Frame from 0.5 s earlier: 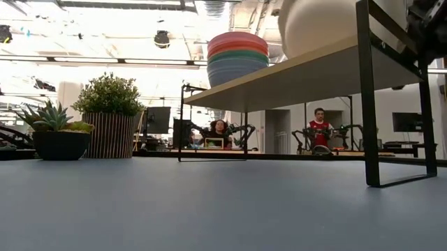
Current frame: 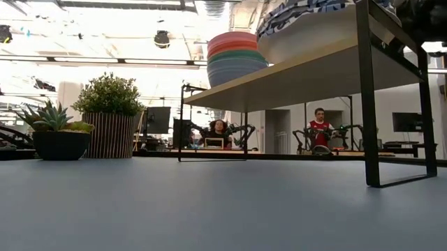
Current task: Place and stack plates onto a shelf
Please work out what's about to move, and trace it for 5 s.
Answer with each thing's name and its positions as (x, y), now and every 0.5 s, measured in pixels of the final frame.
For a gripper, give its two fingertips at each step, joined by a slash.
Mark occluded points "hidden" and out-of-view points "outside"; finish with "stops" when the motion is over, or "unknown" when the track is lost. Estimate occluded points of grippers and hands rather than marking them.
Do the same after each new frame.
robot's left gripper: outside outside outside outside (81, 15)/outside (86, 21)/outside (80, 35)/(61, 13) (69, 52)/(40, 29) outside outside outside
robot's right gripper: (367, 33)/(365, 39) (371, 10)/(369, 15) outside outside/(390, 2) (383, 26)/(377, 32) (375, 34)/(370, 39) (374, 35)/(369, 39) (372, 51)/(367, 55) stops

